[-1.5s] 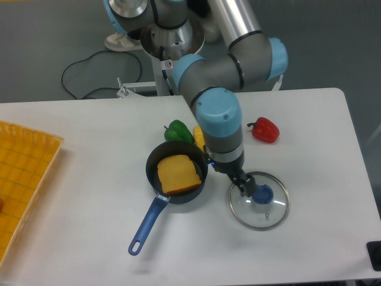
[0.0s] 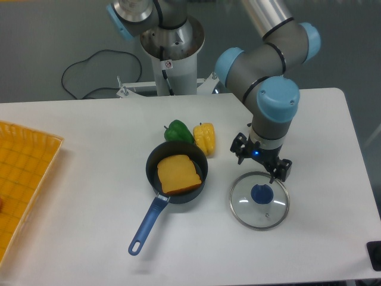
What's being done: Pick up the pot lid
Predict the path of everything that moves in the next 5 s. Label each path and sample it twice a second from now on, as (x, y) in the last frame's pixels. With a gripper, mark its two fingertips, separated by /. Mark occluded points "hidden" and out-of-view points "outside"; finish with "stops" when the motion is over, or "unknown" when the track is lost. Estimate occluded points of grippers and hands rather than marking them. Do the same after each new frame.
gripper: (272, 180)/(242, 163) (279, 183)/(245, 176) (285, 186)/(251, 187) (285, 190)/(252, 193) (278, 194)/(245, 197) (280, 190)/(249, 195) (281, 189)/(251, 200) (275, 186)/(245, 196) (269, 189)/(241, 200) (276, 190)/(247, 200) (277, 190)/(248, 201)

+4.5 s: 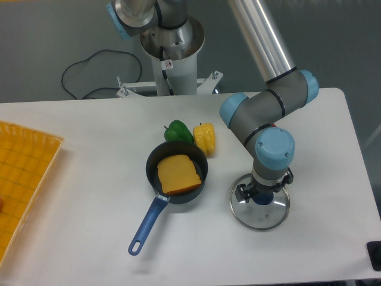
glass pot lid with blue knob: (260, 201) (260, 201) (260, 201) (261, 201) (262, 200) (261, 198) (256, 193) (250, 191) (236, 190) (226, 191) (222, 192)
gripper: (276, 190)/(247, 200) (277, 190)/(248, 201) (277, 188)/(252, 200) (275, 189)/(252, 201) (272, 191)/(255, 200) (271, 191)/(255, 198) (266, 184)/(247, 187) (262, 186)/(242, 183) (248, 183)/(228, 178) (236, 190)/(216, 182) (231, 190)/(212, 182)

